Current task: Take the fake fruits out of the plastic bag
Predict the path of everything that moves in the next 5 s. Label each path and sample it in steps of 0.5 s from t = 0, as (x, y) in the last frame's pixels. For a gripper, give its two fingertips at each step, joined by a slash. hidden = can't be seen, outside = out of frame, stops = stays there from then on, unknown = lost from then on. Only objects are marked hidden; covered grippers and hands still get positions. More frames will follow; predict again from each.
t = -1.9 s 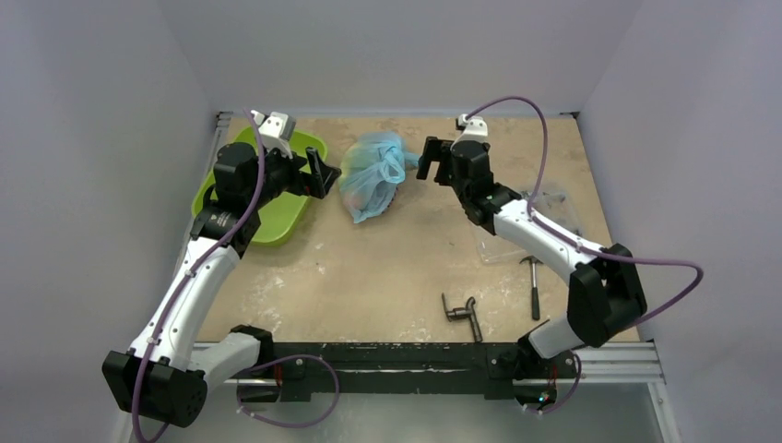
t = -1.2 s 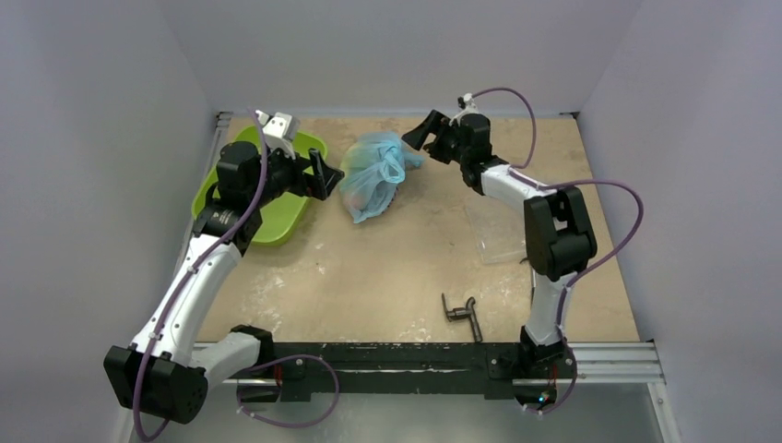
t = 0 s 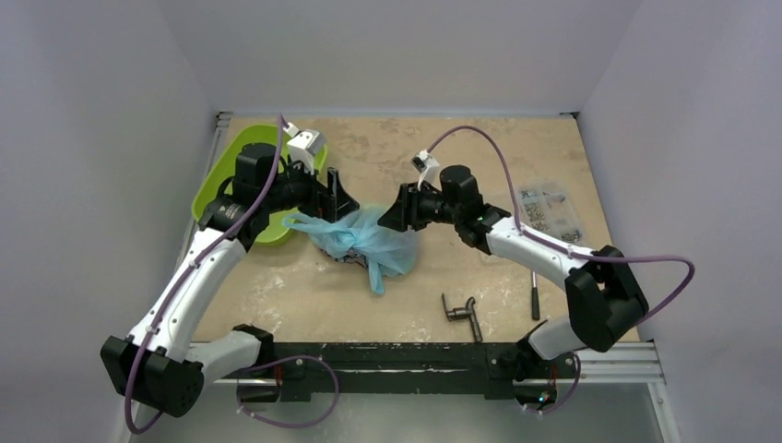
robot's left gripper: (332, 192)/(359, 205) (333, 220)/(356, 241) (334, 221)/(357, 243) (338, 233)/(357, 252) (333, 232)/(350, 246) (332, 228)/(333, 229) (346, 237)/(346, 238) (346, 239)/(347, 240) (345, 239)/(346, 240) (337, 227)/(345, 234) (351, 205)/(367, 220)
robot's right gripper: (379, 222)/(388, 219) (372, 231)/(395, 241) (359, 238)/(378, 259) (365, 244)/(366, 245) (366, 240)/(367, 242) (412, 218)/(413, 219) (395, 225)/(415, 217) (375, 249)/(392, 227) (388, 232)/(395, 225) (383, 227)/(385, 225) (377, 238)/(378, 236)

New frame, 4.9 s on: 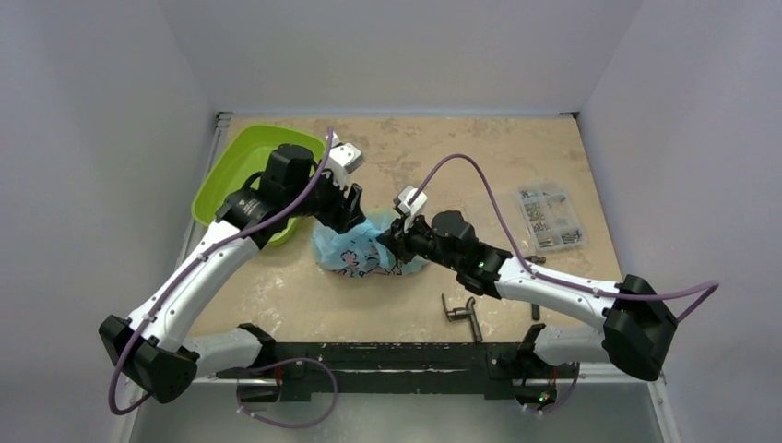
light blue plastic bag: (368, 244) (368, 244) (372, 238) (373, 239) (380, 235) (389, 230) (395, 227) (394, 229) (389, 214) (376, 186) (355, 199)
robot's left gripper: (348, 203)/(364, 218) (351, 220)/(352, 221) (330, 211)/(331, 212) (331, 212)/(332, 213) (321, 207)/(322, 208) (309, 183)/(320, 184) (322, 232)/(352, 250) (343, 167)/(383, 189) (363, 156)/(372, 160) (335, 87)/(336, 87) (347, 242)/(348, 242)
robot's right gripper: (377, 238)/(378, 236) (377, 236)/(379, 234) (405, 219)/(413, 216) (372, 205)/(398, 192) (403, 179)/(404, 179) (417, 145)/(418, 145) (411, 189)/(413, 188) (414, 187)/(416, 186) (415, 189)/(418, 188) (425, 107)/(428, 108) (415, 188)/(448, 185)

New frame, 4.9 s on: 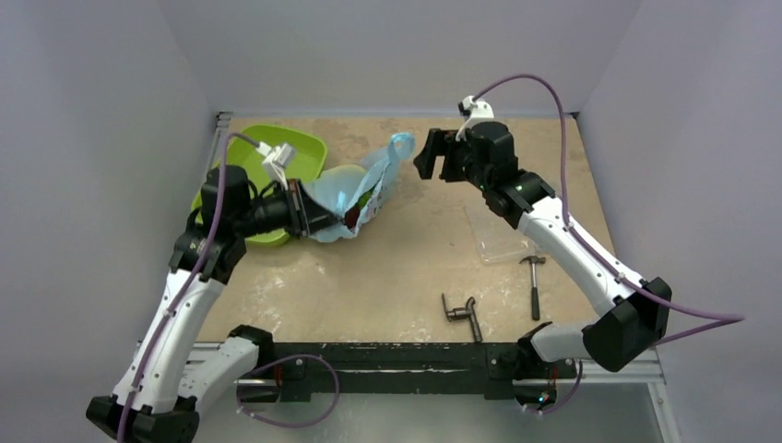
light blue plastic bag: (356, 195) (354, 219) (354, 222) (354, 225) (356, 226) (355, 227) (353, 230) (349, 235) stops
yellow fake banana: (345, 174) (342, 197) (342, 199) (342, 201) (344, 200) (343, 201) hidden hidden hidden hidden hidden
robot's left gripper: (342, 217)/(343, 217) (367, 253)/(368, 253) (365, 263)/(365, 263) (367, 269)/(368, 269) (368, 279)/(369, 279) (364, 279)/(365, 279) (323, 222)/(348, 233) (364, 209)/(374, 212) (378, 217)/(379, 217) (369, 208)/(370, 209) (361, 204)/(362, 205)
robot's right gripper: (415, 160)/(447, 158) (412, 219)/(439, 214) (388, 222)/(406, 225) (369, 223)/(382, 228) (364, 227)/(376, 231) (359, 230)/(362, 230) (369, 224)/(370, 224) (373, 225)/(374, 225) (372, 226)/(374, 225) (376, 226)/(385, 226) (369, 233)/(372, 233)

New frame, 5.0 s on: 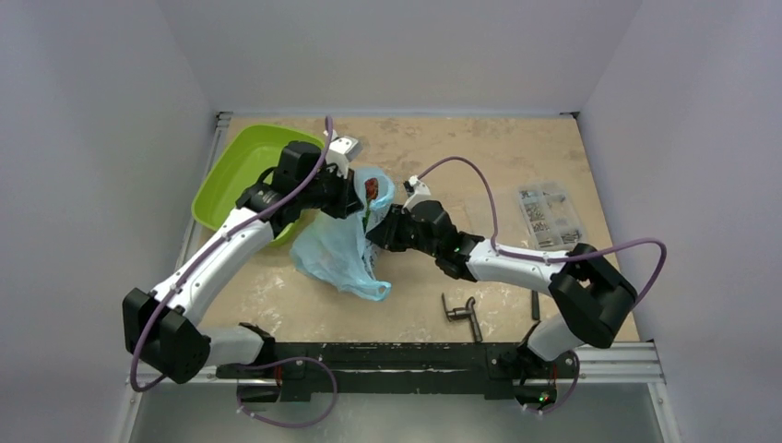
light blue plastic bag: (345, 239) (368, 223) (375, 228) (385, 234) (384, 234) (384, 239) (378, 241) (374, 242) (372, 243) (371, 244) (378, 244)
dark red fake apple: hidden (375, 272) (384, 281) (386, 285) (386, 285) (387, 288) hidden hidden hidden hidden (390, 295)
robot's left gripper: (362, 205)/(363, 205) (282, 177)/(283, 177) (298, 179)/(299, 179) (307, 184)/(325, 187) (326, 187)/(347, 193) (332, 190)/(346, 195) (329, 191)/(351, 199) (294, 211)/(324, 215) (333, 280)/(351, 267) (345, 267)/(346, 266) (348, 233)/(348, 233)
robot's right gripper: (369, 233)/(371, 233) (456, 202)/(457, 202) (456, 205)/(461, 205) (440, 189)/(469, 186) (411, 207)/(442, 187) (387, 228)/(419, 208) (352, 278)/(366, 263) (370, 250)/(373, 247) (355, 285)/(359, 280) (364, 269)/(385, 249) (380, 202)/(414, 187)

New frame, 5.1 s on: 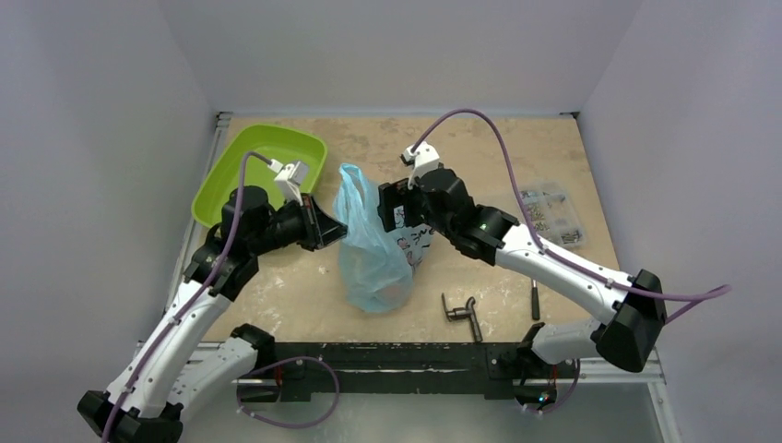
light blue plastic bag: (380, 244) (373, 250) (360, 247) (357, 254) (356, 257) (361, 261) (366, 255) (372, 247) (376, 240) (376, 234) (378, 229)
yellow fake banana: hidden hidden hidden (342, 241) (340, 244) (337, 240) (349, 234) (364, 227) (375, 222) stops
dark red fake apple: (390, 295) (385, 298) (354, 300) hidden hidden hidden hidden hidden (382, 262) stops
robot's left gripper: (350, 228)/(350, 228) (335, 235)/(336, 235) (312, 210)/(330, 213) (306, 268)/(327, 260) (335, 278)/(336, 276) (336, 285)/(337, 284) (336, 286)/(337, 285) (333, 288)/(334, 288) (328, 260)/(329, 260) (320, 270)/(344, 266) (326, 270)/(336, 267)
robot's right gripper: (379, 208)/(415, 193) (406, 226)/(438, 214) (392, 245)/(393, 244) (378, 260)/(379, 259) (371, 273)/(377, 266) (341, 220)/(375, 199) (333, 237)/(363, 218) (352, 207)/(361, 203) (413, 147)/(414, 146) (379, 185)/(415, 166) (410, 228)/(427, 221)

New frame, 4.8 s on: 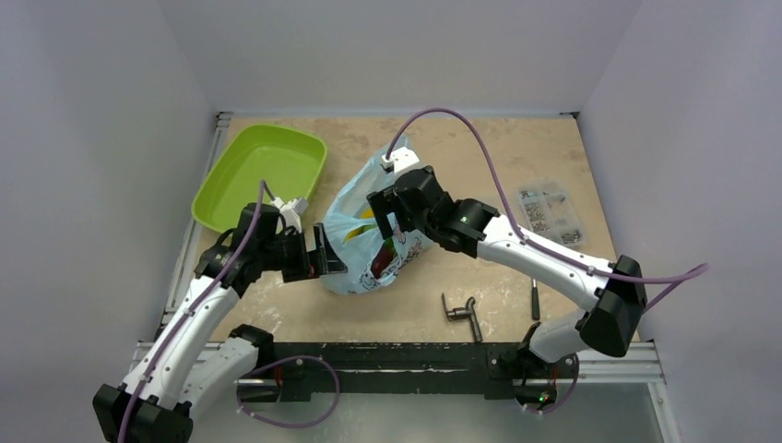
light blue plastic bag: (375, 231) (381, 226) (387, 220) (386, 222) (385, 224) (384, 232) (385, 243) (388, 247) stops
yellow fake banana: (363, 224) (384, 219) (399, 218) (399, 217) (399, 217) hidden hidden hidden hidden hidden hidden
dark red fake apple: (382, 259) hidden hidden hidden (402, 255) (402, 257) (398, 259) (395, 260) hidden hidden hidden
robot's left gripper: (319, 274)/(346, 268) (317, 253)/(318, 252) (347, 169)/(348, 169) (319, 273)/(331, 270) (331, 266)/(350, 273) (396, 241)/(407, 246) (361, 279)/(368, 281) (340, 293)/(349, 294) (376, 264)/(398, 272) (390, 252)/(416, 266) (387, 256)/(410, 268)
robot's right gripper: (381, 217)/(417, 199) (454, 220)/(456, 220) (458, 176)/(460, 176) (441, 238)/(449, 237) (425, 234)/(462, 228) (427, 245)/(460, 242) (421, 274)/(437, 270) (417, 279)/(431, 277) (419, 273)/(433, 272) (431, 270)/(442, 269) (444, 281)/(447, 282)

